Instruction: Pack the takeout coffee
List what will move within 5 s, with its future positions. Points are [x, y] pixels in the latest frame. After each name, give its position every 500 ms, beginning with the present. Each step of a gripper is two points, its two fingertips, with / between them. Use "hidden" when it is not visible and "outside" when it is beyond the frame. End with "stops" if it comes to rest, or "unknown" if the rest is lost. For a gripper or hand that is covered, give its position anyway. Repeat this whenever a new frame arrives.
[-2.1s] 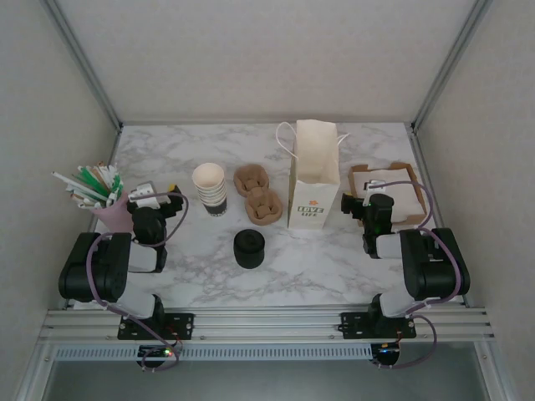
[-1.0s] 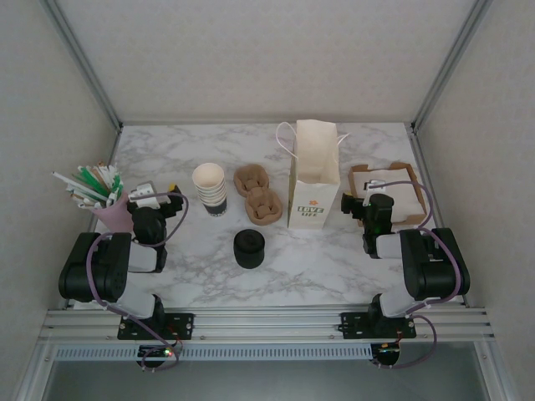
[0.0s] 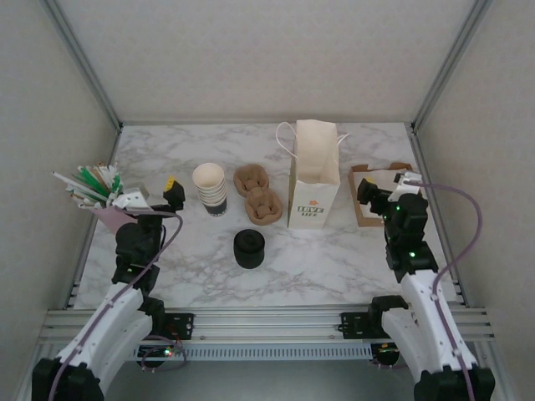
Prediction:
paper coffee cup: [209, 178] [209, 178] [209, 178] [209, 178] [209, 178] [209, 178] [209, 178] [208, 177] [207, 174] [204, 175] [198, 176]
stack of paper cups: [211, 191] [211, 191] [211, 191] [211, 191] [211, 191] [211, 191] [211, 191] [211, 191] [205, 189] [203, 190] [198, 191]
robot's left gripper: [138, 182]/[169, 176] [146, 181]/[169, 166] [150, 178]/[170, 157] [150, 168]/[171, 148] [170, 171]/[190, 160] [184, 175]/[195, 171] [190, 178]/[195, 176] [192, 177]/[194, 176] [192, 173]/[192, 173] [190, 172]/[190, 172] [181, 176]/[181, 176]
robot's right gripper: [369, 179]/[400, 186] [371, 192]/[399, 205] [382, 210]/[407, 230] [360, 209]/[381, 228] [330, 212]/[352, 223] [304, 238]/[329, 238] [302, 239]/[327, 237] [302, 237]/[327, 236] [303, 236]/[329, 235] [301, 237]/[328, 235] [296, 235]/[323, 233]

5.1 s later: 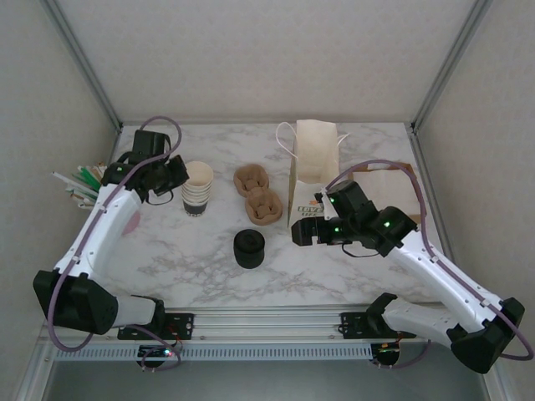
paper coffee cup: [197, 176] [205, 182] [200, 184] [197, 188] [196, 189] [196, 189] [196, 189] [196, 188] [199, 187] [198, 186] [191, 177]
stack of paper cups: [196, 191] [206, 197] [201, 199] [199, 203] [199, 204] [199, 204] [199, 204] [198, 203] [199, 203] [199, 203] [195, 204]
robot's left gripper: [182, 175]/[182, 175] [188, 182]/[188, 181] [183, 184]/[183, 184] [180, 189]/[180, 188] [179, 190]/[180, 190] [179, 190]/[179, 190] [179, 190]/[179, 189] [180, 189]/[180, 189] [183, 187]/[183, 186] [182, 186]/[183, 186] [175, 181]/[175, 181]
robot's right gripper: [295, 234]/[322, 232] [271, 230]/[295, 226] [237, 206]/[251, 208] [220, 199]/[229, 202] [215, 188]/[221, 192] [212, 187]/[218, 192] [212, 189]/[217, 193] [211, 190]/[216, 195] [215, 194]/[220, 199] [217, 196]/[224, 201] [217, 192]/[231, 195]

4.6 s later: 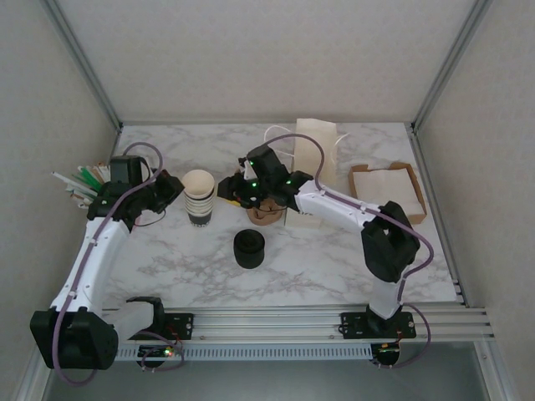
paper coffee cup: [198, 186] [190, 175] [196, 165] [245, 190] [278, 217] [298, 239] [298, 241] stops
robot's left gripper: [181, 186]/[182, 186] [173, 176]/[173, 176] [170, 161]/[171, 160] [224, 183]/[224, 182] [274, 224]/[274, 224] [285, 231]/[285, 231] [286, 235]/[287, 235] [277, 237]/[290, 233] [255, 216]/[282, 209] [216, 223]/[239, 211] [203, 243]/[222, 228]
robot's right gripper: [218, 195]/[226, 199] [218, 192]/[235, 195] [245, 190]/[273, 189] [298, 208]/[330, 207] [323, 226]/[355, 229] [325, 232]/[357, 237] [324, 233]/[356, 239] [322, 236]/[354, 242] [312, 249]/[343, 249] [291, 240]/[319, 237] [256, 241]/[282, 232]

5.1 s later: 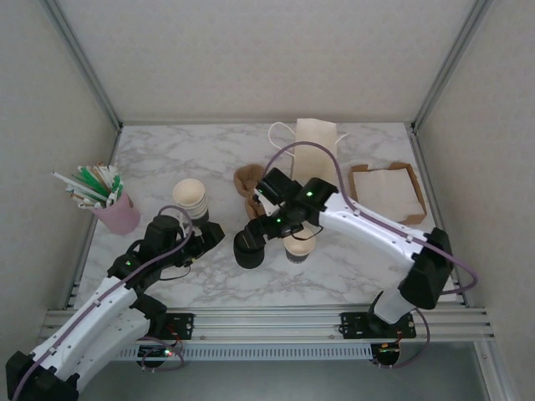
robot's left gripper: [203, 247]/[222, 231] [208, 255]/[219, 244] [213, 256]/[220, 249] [215, 257]/[222, 251] [216, 257]/[222, 252] [217, 257]/[223, 252] [220, 254]/[226, 249] [223, 255]/[228, 249] [227, 257]/[232, 251] stops
robot's right gripper: [252, 241]/[277, 231] [239, 244]/[263, 232] [239, 244]/[263, 232] [240, 247]/[263, 235] [239, 246]/[262, 234] [238, 245]/[260, 234] [239, 244]/[257, 234] stops

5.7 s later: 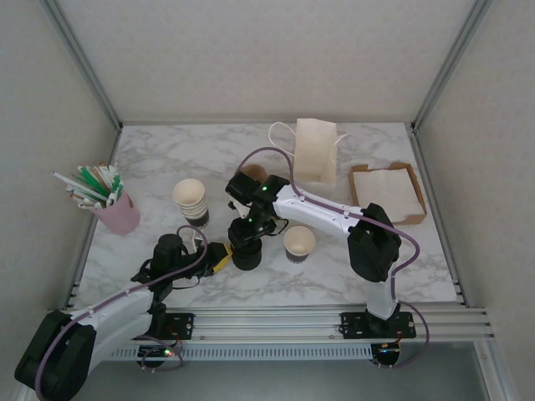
black cup lid: [247, 242] [247, 241] [249, 238] [264, 235] [297, 239] [303, 238] [301, 236] [298, 236] [298, 237] stops
robot's left gripper: [227, 257]/[231, 251] [226, 259]/[230, 252] [224, 254]/[230, 245] [215, 237]/[225, 223] [233, 237]/[251, 226] [241, 225]/[263, 221] [235, 219]/[256, 220] stops
robot's right gripper: [238, 243]/[255, 236] [239, 243]/[255, 236] [242, 240]/[258, 233] [254, 230]/[272, 223] [292, 241]/[311, 234] [299, 239]/[319, 233] [293, 237]/[312, 230] [291, 237]/[310, 230] [290, 237]/[309, 230] [290, 237]/[308, 230] [293, 241]/[311, 234]

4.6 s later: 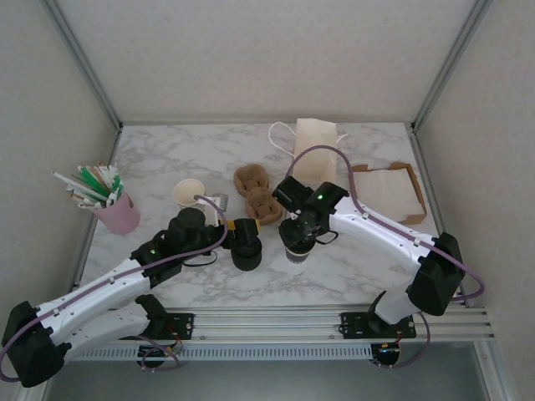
paper coffee cup: [298, 244] [298, 244] [298, 244] [298, 244] [298, 244] [298, 244] [298, 245] [296, 248] [293, 253] [291, 256] [291, 256]
black cup lid: [298, 237] [300, 241] [299, 240] [299, 240] [298, 240] [298, 240] [298, 241] [296, 243] [293, 248] stops
robot's left gripper: [236, 222]/[257, 222] [237, 221]/[258, 221] [238, 222]/[258, 221] [238, 222]/[259, 221] [238, 222]/[259, 221] [239, 222]/[260, 221] [240, 223]/[260, 222] [241, 222]/[261, 222] [241, 223]/[261, 222] [242, 224]/[261, 223] [260, 229]/[268, 229]
robot's right gripper: [290, 238]/[309, 231] [293, 242]/[312, 235] [292, 240]/[310, 233] [291, 240]/[310, 233] [291, 241]/[309, 234] [290, 241]/[309, 234] [290, 242]/[308, 235] [287, 246]/[305, 239] [283, 255]/[301, 243] [282, 259]/[306, 244] [306, 245]/[320, 242]

